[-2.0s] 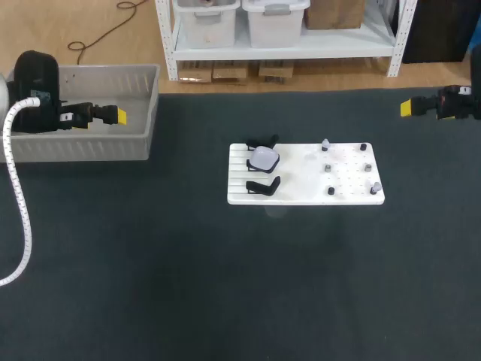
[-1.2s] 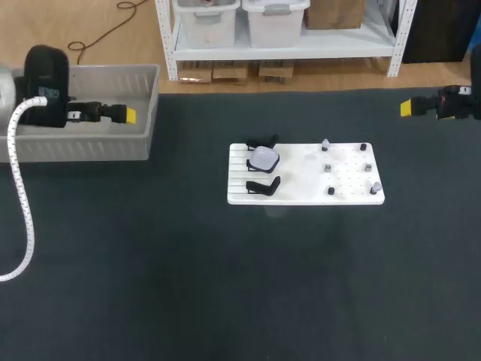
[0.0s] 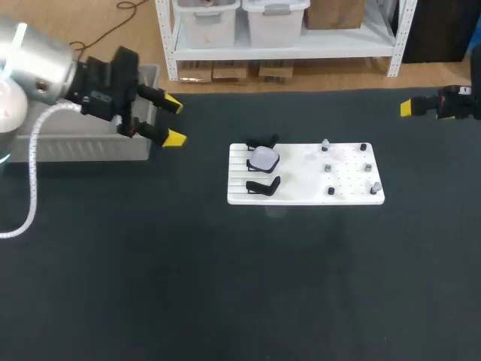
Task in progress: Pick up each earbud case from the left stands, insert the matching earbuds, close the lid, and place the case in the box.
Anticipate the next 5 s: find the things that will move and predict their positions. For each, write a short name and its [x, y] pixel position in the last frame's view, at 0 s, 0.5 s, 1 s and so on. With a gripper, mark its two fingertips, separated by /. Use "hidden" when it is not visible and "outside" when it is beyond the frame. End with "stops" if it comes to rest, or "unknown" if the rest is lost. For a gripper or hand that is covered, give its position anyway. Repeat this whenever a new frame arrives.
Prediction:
lavender earbud case: [264, 158] [264, 158] [264, 158] [264, 158] [264, 158] [264, 158] [264, 158] [264, 158] [263, 152] [262, 143] [251, 123]
robot's left gripper: [177, 108]/[181, 138] [209, 131]/[203, 160] [229, 143]/[221, 171] [250, 144]/[246, 173] [254, 147]/[251, 175] [256, 150]/[254, 169] [258, 150]/[256, 170] [259, 154]/[259, 169] [261, 157]/[261, 166] [259, 147]/[260, 155] [249, 124]/[249, 131]

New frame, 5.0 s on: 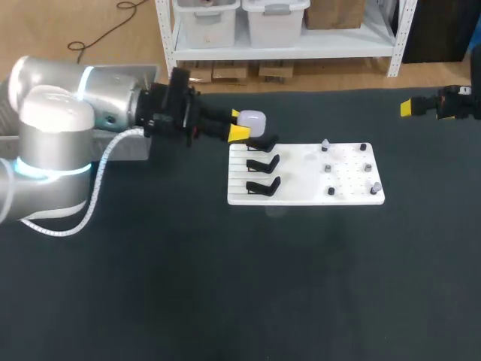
lavender earbud case: [251, 123] [241, 123] [248, 122] [260, 127] [267, 130] [268, 130] stops
robot's left gripper: [249, 124]/[249, 131] [238, 122]/[237, 130] [239, 122]/[238, 130] [261, 127]/[260, 136] [266, 130]/[266, 138] stops
robot's right gripper: [404, 112]/[437, 115] [404, 112]/[437, 115] [404, 112]/[437, 115] [384, 123]/[416, 115] [363, 146]/[397, 138] [320, 147]/[354, 137] [286, 146]/[320, 136] [272, 144]/[305, 134] [271, 139]/[305, 131] [272, 137]/[306, 130] [274, 127]/[309, 121]

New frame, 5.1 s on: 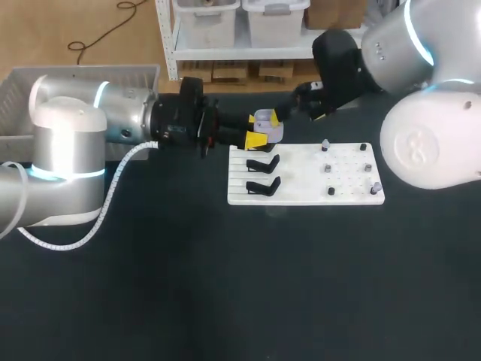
lavender earbud: [377, 187] [377, 187] [377, 187] [377, 187] [377, 187] [377, 187] [377, 187] [377, 188] [376, 185] [374, 177] [372, 170]
robot's right gripper: [275, 121]/[310, 116] [299, 116]/[335, 100] [340, 143]/[380, 124] [363, 185]/[406, 164] [368, 194]/[402, 175] [370, 193]/[390, 181] [372, 192]/[389, 182] [373, 193]/[388, 184] [373, 192]/[386, 185] [375, 191]/[382, 187] [369, 176]/[377, 173]

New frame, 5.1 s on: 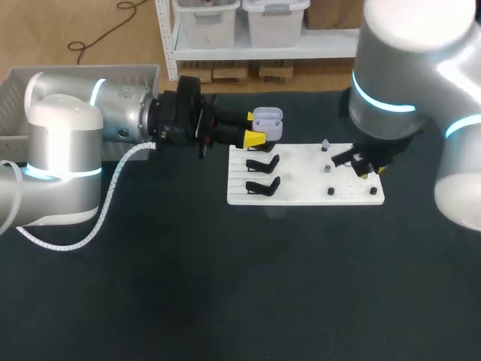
lavender earbud case: [268, 124] [268, 124] [268, 124] [268, 124] [271, 128] [274, 131] stops
lavender earbud: [371, 168] [337, 151] [322, 141] [308, 131] [294, 118] [291, 116] [286, 119] [281, 121] stops
robot's left gripper: [266, 126]/[265, 136] [266, 126]/[265, 136] [266, 126]/[265, 135] [266, 126]/[265, 135] [270, 130]/[269, 139] [273, 134]/[272, 143] stops
robot's right gripper: [366, 174]/[374, 170] [333, 157]/[343, 154] [324, 150]/[334, 148] [305, 135]/[316, 133] [292, 118]/[302, 117] [289, 120]/[299, 119] [284, 126]/[294, 126] [282, 123]/[290, 124] [283, 127]/[292, 129] [278, 123]/[285, 125] [278, 125]/[286, 127]

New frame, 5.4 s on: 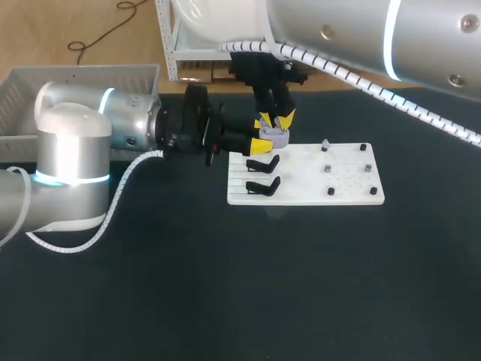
robot's right gripper: [278, 127]/[285, 129] [279, 130]/[286, 132] [269, 106]/[304, 115] [311, 90]/[362, 107] [337, 77]/[386, 95] [338, 100]/[381, 118] [320, 122]/[363, 134] [320, 124]/[362, 136] [318, 119]/[360, 131] [313, 133]/[351, 147] [320, 137]/[339, 146]

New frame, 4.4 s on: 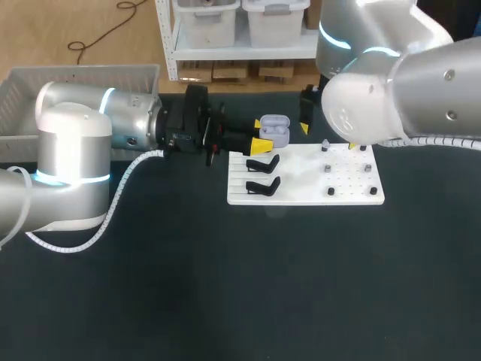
lavender earbud: [325, 144] [325, 144] [325, 144] [325, 144] [325, 144] [325, 144] [325, 144] [332, 136] [345, 120] [362, 89] [339, 71]
robot's right gripper: [311, 133]/[350, 147] [319, 136]/[340, 146] [320, 140]/[337, 148] [319, 143]/[335, 150] [319, 145]/[332, 151] [321, 145]/[332, 150] [324, 145]/[331, 148] [327, 141]/[334, 144] [342, 121]/[350, 124] [360, 87]/[368, 89] [333, 70]/[342, 70]

